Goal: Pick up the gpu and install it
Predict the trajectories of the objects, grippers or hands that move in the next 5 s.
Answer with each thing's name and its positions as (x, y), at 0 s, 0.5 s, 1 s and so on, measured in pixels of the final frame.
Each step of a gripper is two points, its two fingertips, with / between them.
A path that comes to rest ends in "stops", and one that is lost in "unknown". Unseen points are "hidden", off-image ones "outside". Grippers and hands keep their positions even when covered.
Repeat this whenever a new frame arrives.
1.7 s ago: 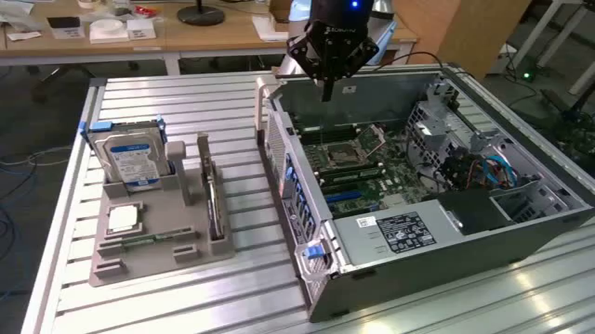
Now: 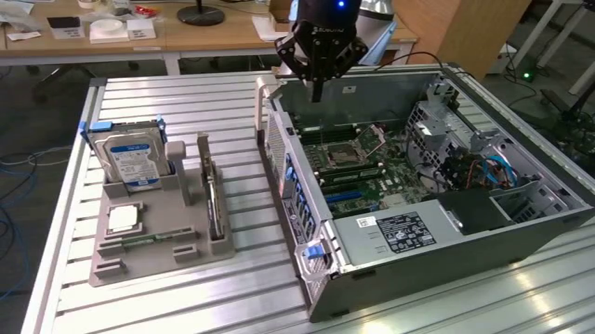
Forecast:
gripper: (313, 100)/(312, 100) (309, 100)/(308, 100) (304, 100)/(304, 100) (300, 101)/(299, 101) (296, 101)/(295, 101) (292, 101)/(292, 101) (288, 102)/(287, 102) (284, 102)/(283, 102) (280, 103)/(279, 103) (276, 103)/(275, 103) (271, 103)/(270, 103)

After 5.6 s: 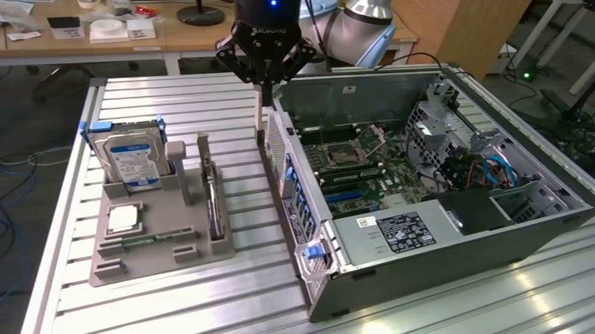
gripper: (265, 104)/(264, 104) (261, 104)/(261, 104) (257, 105)/(256, 105) (252, 105)/(252, 105) (248, 106)/(247, 106) (243, 106)/(243, 106) (239, 107)/(238, 107) (234, 107)/(234, 107) (230, 108)/(229, 108) (225, 108)/(225, 108) (220, 109)/(220, 109)

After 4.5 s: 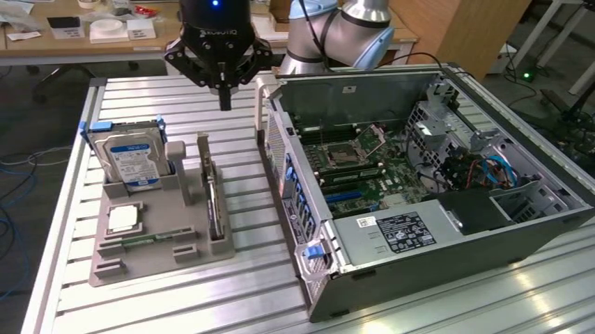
gripper: (225, 108)/(225, 108) (220, 109)/(220, 109) (215, 110)/(214, 110) (210, 110)/(210, 110) (206, 111)/(206, 111) (203, 111)/(202, 111) (198, 112)/(198, 112) (194, 113)/(194, 113) (190, 113)/(190, 113) stops

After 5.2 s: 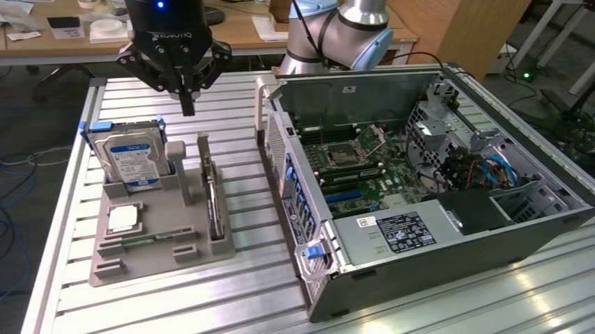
gripper: (189, 113)/(189, 113) (189, 113)/(189, 113) (194, 113)/(184, 114) (201, 112)/(177, 114) (203, 116)/(174, 118) (203, 121)/(173, 123) (209, 122)/(167, 126) (210, 126)/(167, 131) (210, 130)/(169, 136) (211, 133)/(169, 139) (212, 139)/(170, 144)

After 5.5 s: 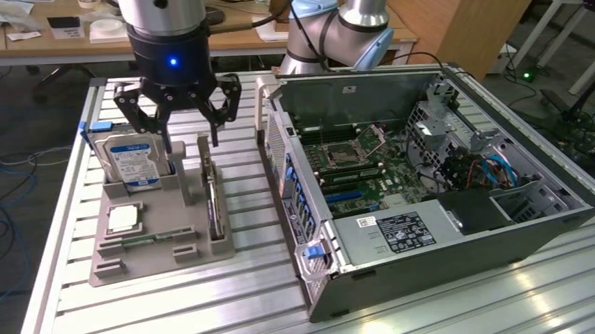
gripper: (212, 144)/(171, 149) (213, 148)/(172, 153) (213, 150)/(172, 156) (214, 152)/(174, 158) (216, 154)/(176, 160) (217, 159)/(178, 164) (217, 163)/(179, 168) (218, 166)/(180, 172) (219, 169)/(181, 175) (219, 173)/(182, 179) (220, 178)/(183, 183)

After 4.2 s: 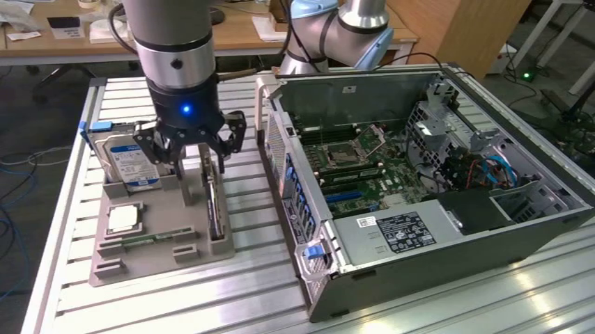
gripper: (219, 171)/(181, 176) (220, 175)/(182, 181) (221, 179)/(184, 185) (223, 183)/(186, 188) (224, 187)/(188, 192) (225, 190)/(189, 195) (225, 194)/(190, 200) (226, 197)/(192, 203) (227, 200)/(193, 206) (228, 203)/(194, 209) (229, 206)/(195, 211)

